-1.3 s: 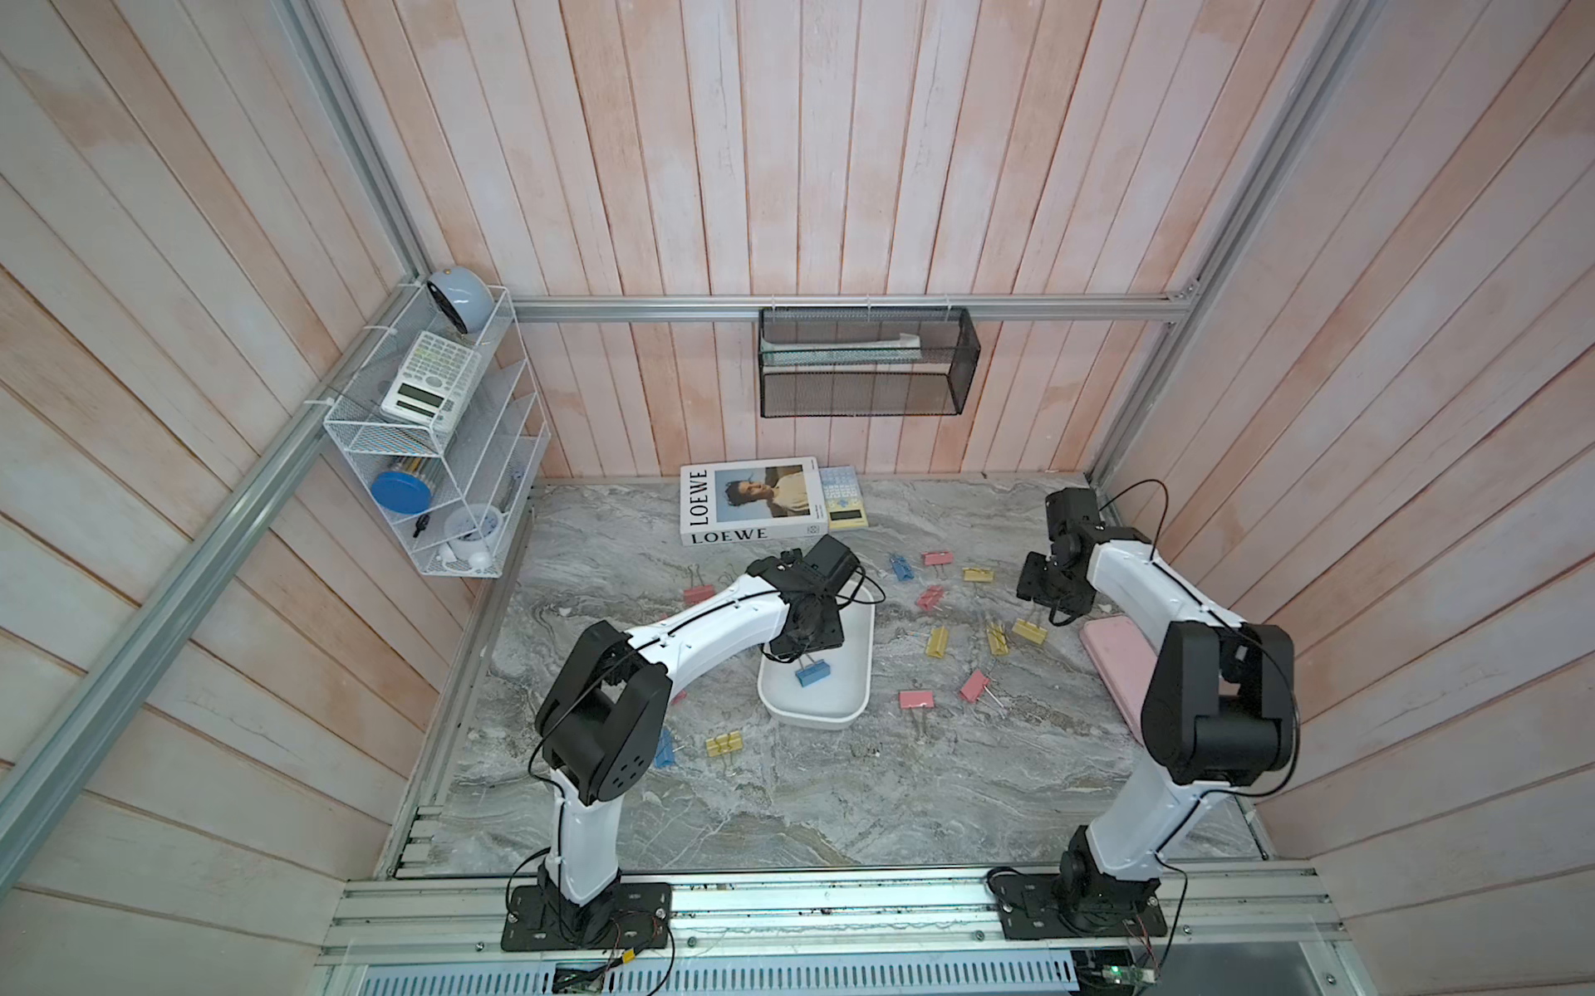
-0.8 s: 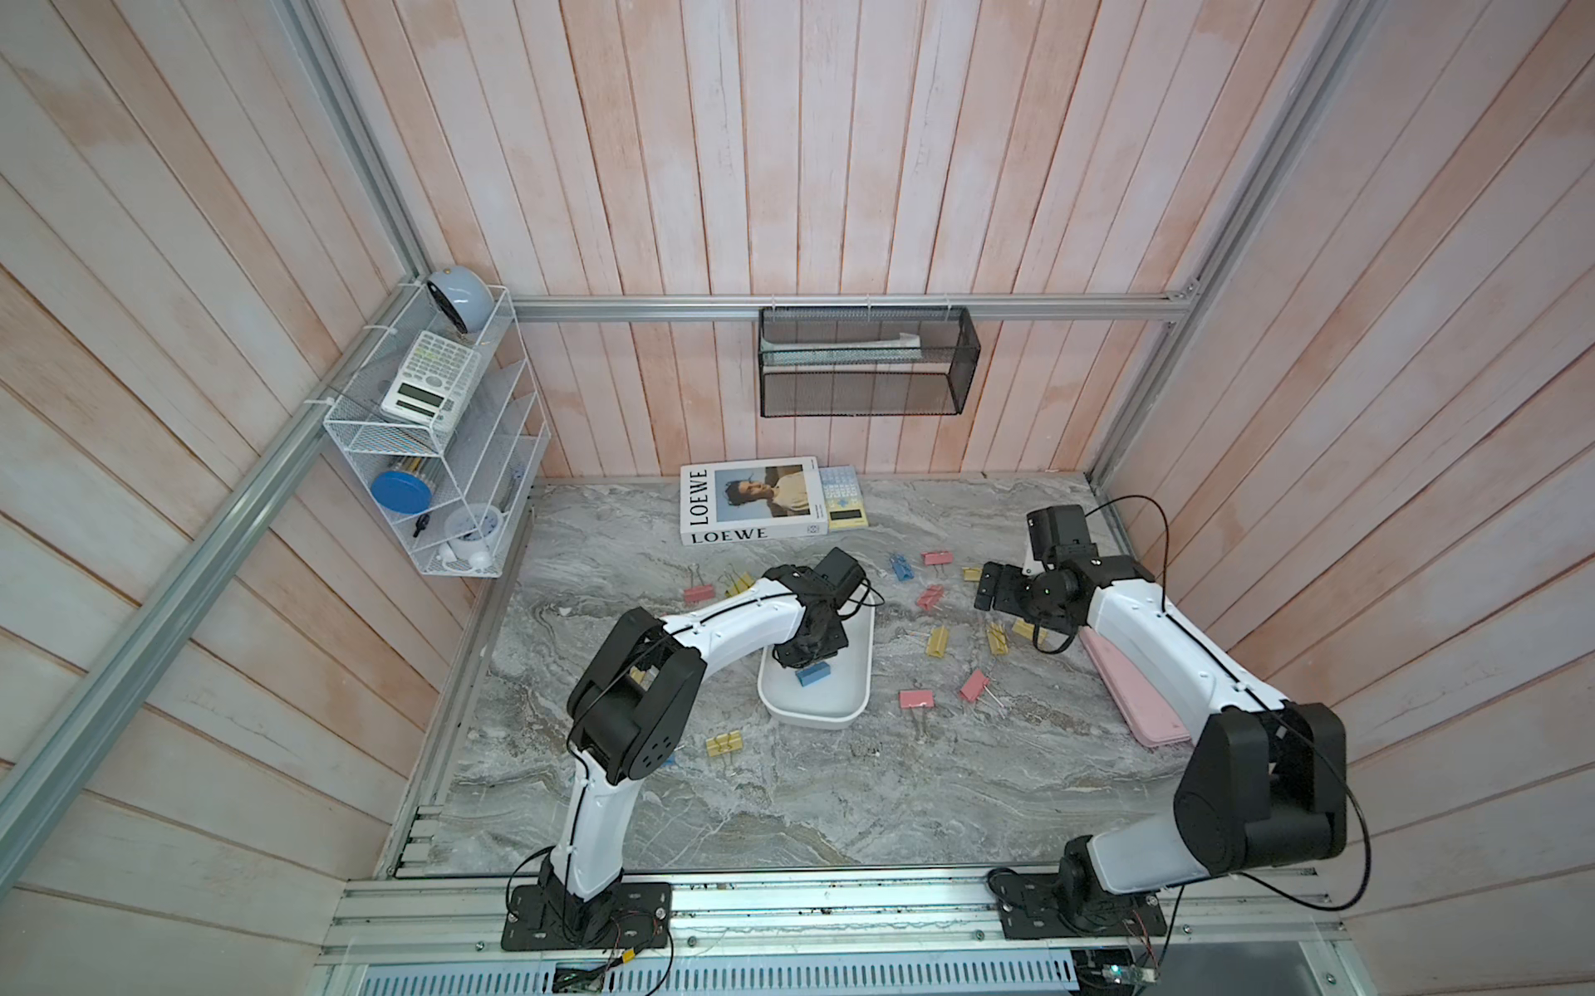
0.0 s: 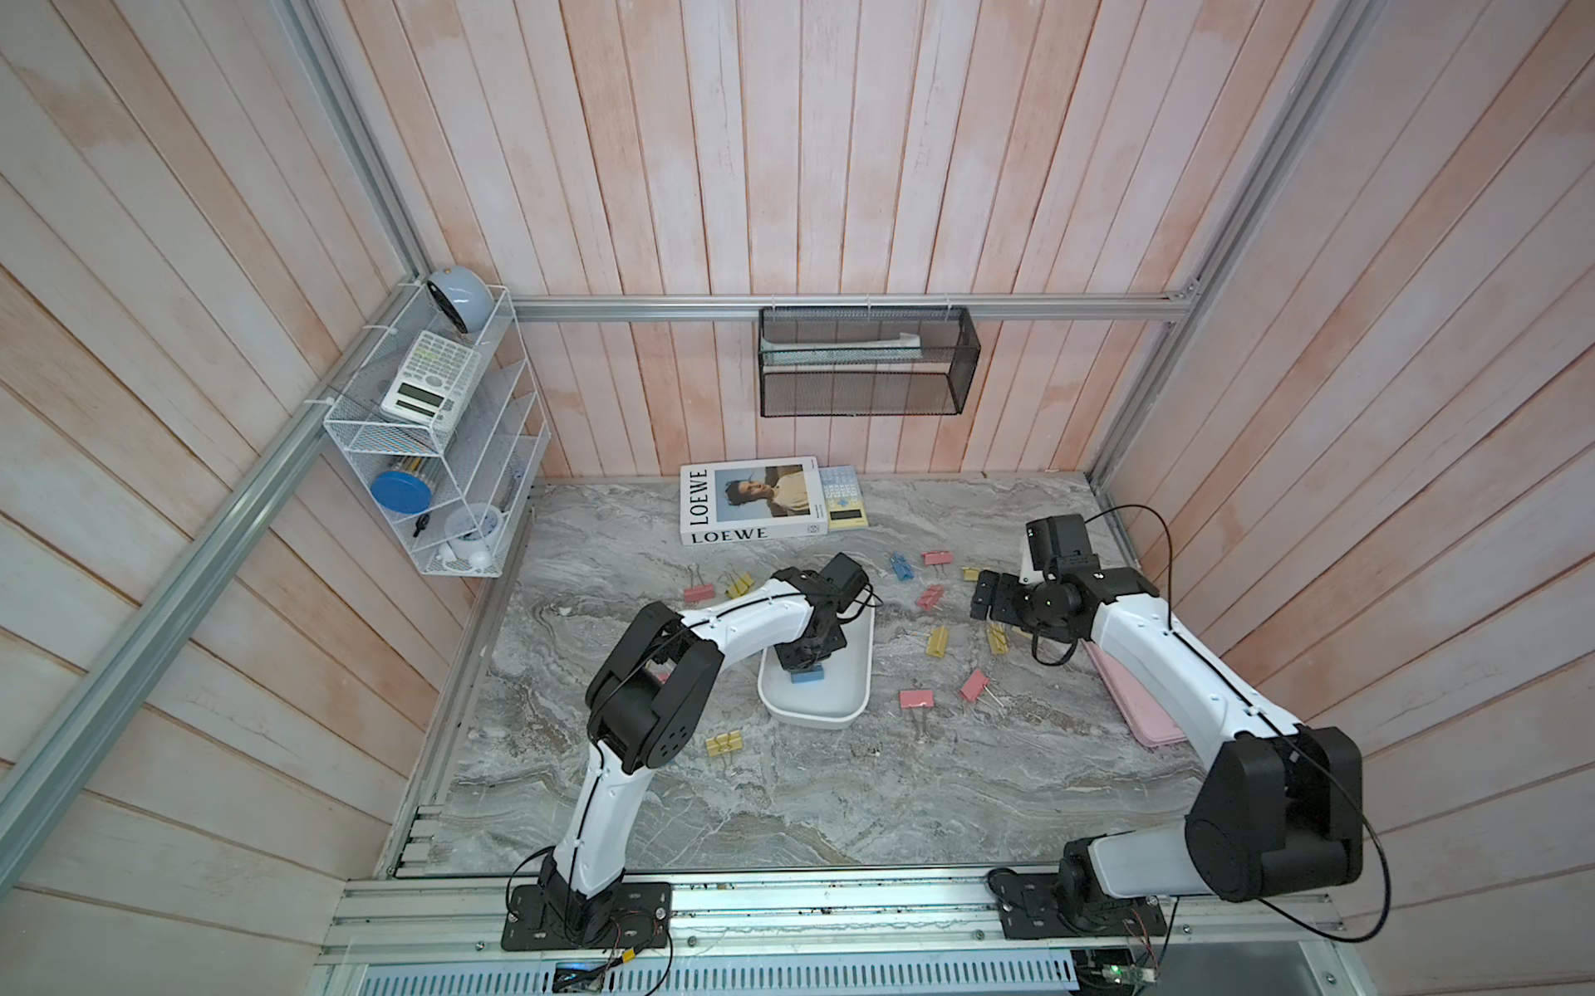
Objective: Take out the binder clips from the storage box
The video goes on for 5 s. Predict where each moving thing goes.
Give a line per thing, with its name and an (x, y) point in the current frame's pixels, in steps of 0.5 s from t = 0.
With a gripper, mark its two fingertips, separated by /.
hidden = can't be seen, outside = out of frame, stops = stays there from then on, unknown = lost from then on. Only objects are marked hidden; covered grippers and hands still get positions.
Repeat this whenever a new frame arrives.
blue binder clip: (807, 672) (805, 642) hidden hidden (588, 769) (588, 769) (588, 769) (588, 769) (588, 769) hidden hidden
robot's left gripper: (807, 654)/(811, 653) (802, 622)/(804, 621) (676, 620)/(677, 619) (573, 737)/(575, 735) (572, 758)/(587, 740) (559, 743)/(596, 699) (568, 714)/(617, 662) (595, 678)/(648, 635) (605, 665)/(660, 625) (576, 655)/(636, 621) (552, 637)/(614, 611)
robot's right gripper: (973, 602)/(1033, 619) (951, 605)/(1009, 617) (862, 614)/(919, 613) (833, 644)/(889, 640) (843, 668)/(869, 667) (853, 660)/(857, 660) (865, 622)/(870, 621) (860, 627)/(864, 627) (845, 640)/(876, 639) (912, 594)/(976, 595) (1022, 601)/(1089, 612)

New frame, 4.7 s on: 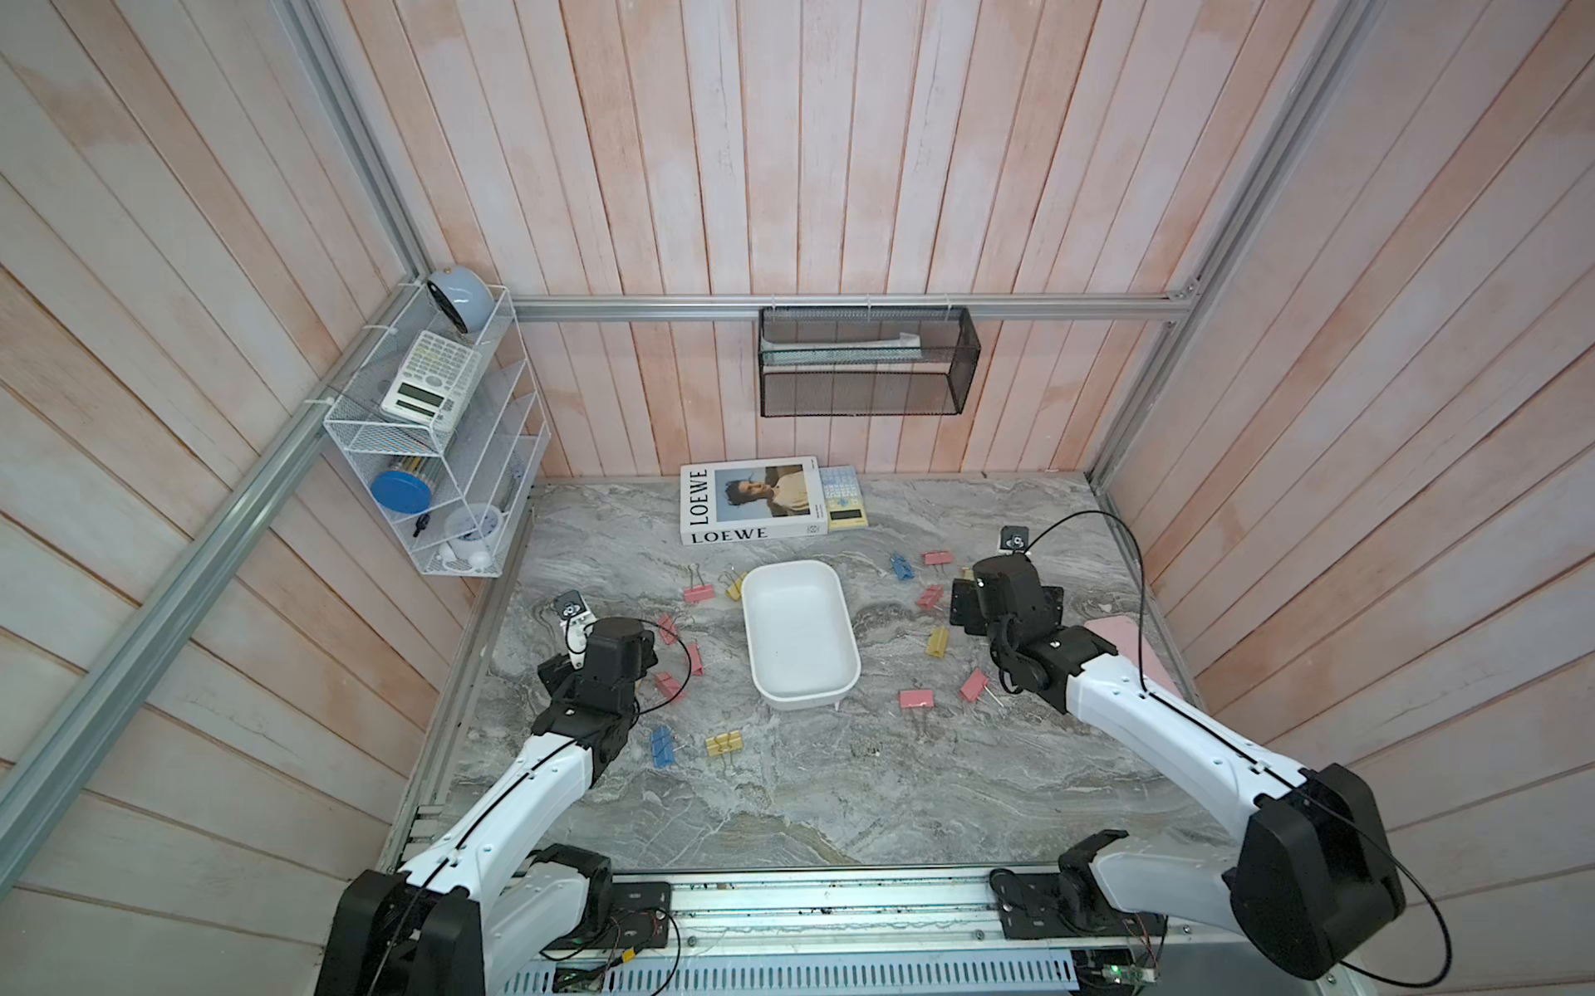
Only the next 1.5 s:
robot's left gripper: (561, 657)/(623, 628) (545, 639)/(607, 614) (557, 621)/(616, 602) (565, 614)/(625, 598)
robot's right gripper: (968, 587)/(1035, 592) (1021, 613)/(1086, 624) (1005, 612)/(1066, 618) (1004, 608)/(1065, 614)

